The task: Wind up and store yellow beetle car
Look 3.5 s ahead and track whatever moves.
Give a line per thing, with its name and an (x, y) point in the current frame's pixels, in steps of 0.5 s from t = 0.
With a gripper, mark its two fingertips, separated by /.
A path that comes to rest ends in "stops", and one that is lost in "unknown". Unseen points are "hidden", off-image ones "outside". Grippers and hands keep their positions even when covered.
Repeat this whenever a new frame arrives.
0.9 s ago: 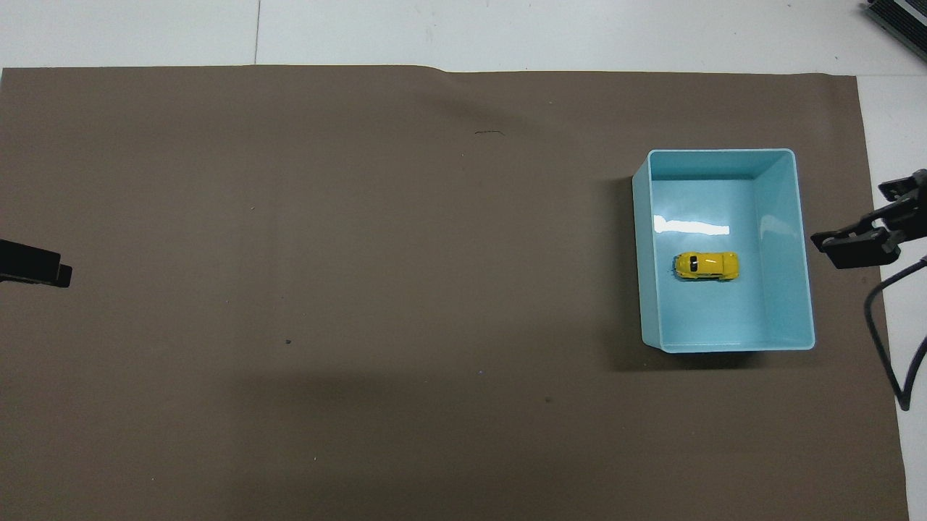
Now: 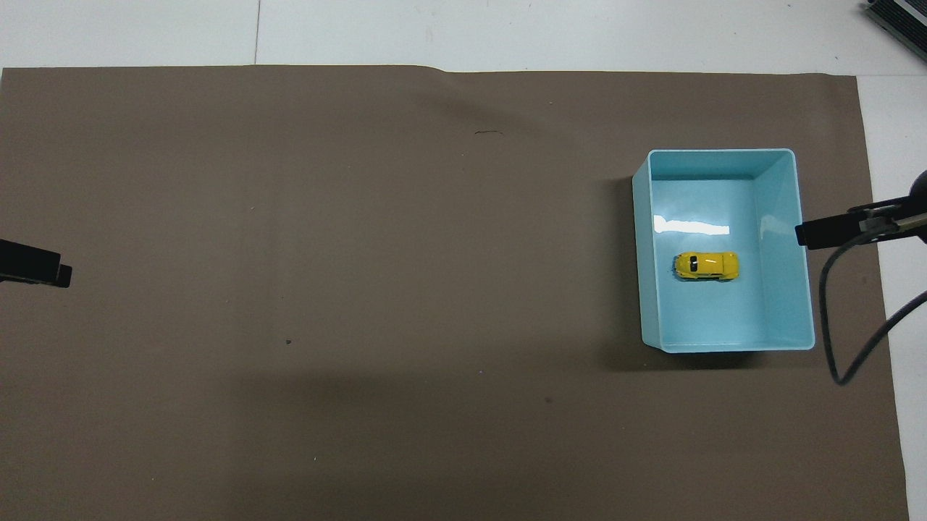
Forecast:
robot's right gripper: (882, 218)/(803, 234) (879, 219)/(800, 234) (865, 221)/(787, 237) (860, 226)/(782, 238) (860, 224)/(782, 237) (861, 224)/(783, 236) (870, 224)/(792, 235) (870, 224)/(791, 235)

